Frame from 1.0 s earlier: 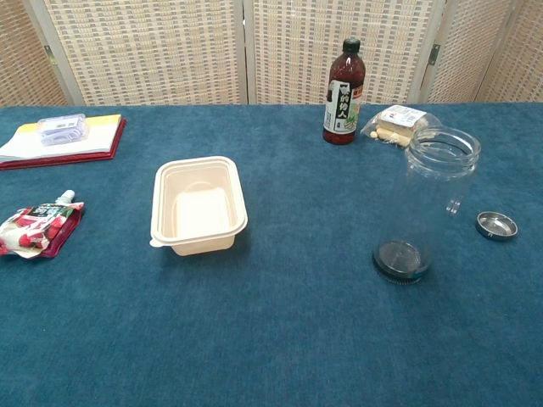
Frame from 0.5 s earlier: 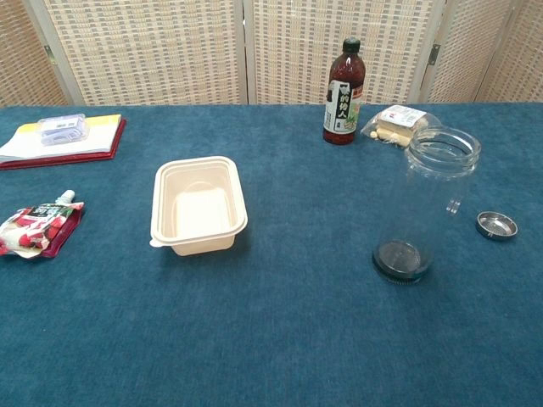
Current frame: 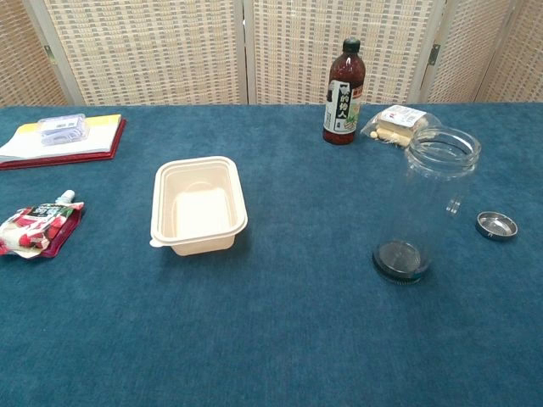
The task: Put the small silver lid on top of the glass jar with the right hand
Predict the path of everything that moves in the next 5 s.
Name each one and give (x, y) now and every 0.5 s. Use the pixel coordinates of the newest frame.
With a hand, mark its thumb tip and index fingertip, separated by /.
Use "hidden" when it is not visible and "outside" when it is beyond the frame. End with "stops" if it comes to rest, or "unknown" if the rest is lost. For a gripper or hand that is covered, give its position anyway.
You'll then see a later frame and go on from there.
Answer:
small silver lid: (496, 226) (496, 226) (496, 226) (496, 226) (496, 226) (496, 226) (496, 226) (501, 201) (512, 155) (486, 122) (451, 126)
right hand: outside outside (541, 200)/(541, 192) (534, 209)/(526, 203) (520, 215)/(512, 209) (510, 222)/(506, 218) (501, 224)/(501, 220) (503, 196)/(505, 192) (513, 142)/(515, 137) (489, 108)/(492, 102) (449, 117)/(452, 111)

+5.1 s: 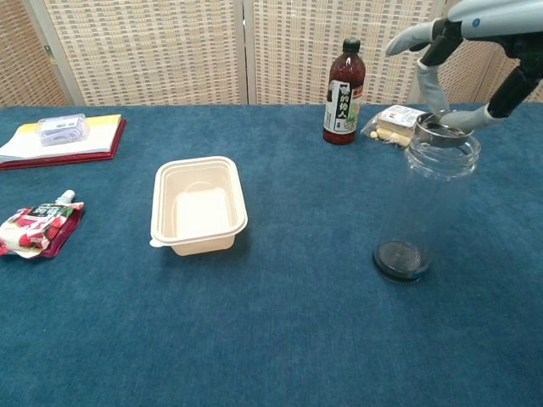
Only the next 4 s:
small silver lid: (444, 129) (450, 140) (448, 143) (442, 151) (443, 151) (443, 152) stops
right hand: (440, 120)/(444, 114) (438, 131)/(439, 124) (456, 135)/(434, 122) (453, 116)/(406, 94) (488, 129)/(432, 104) (520, 166)/(457, 140) (530, 189)/(467, 158) (535, 163)/(468, 129) outside

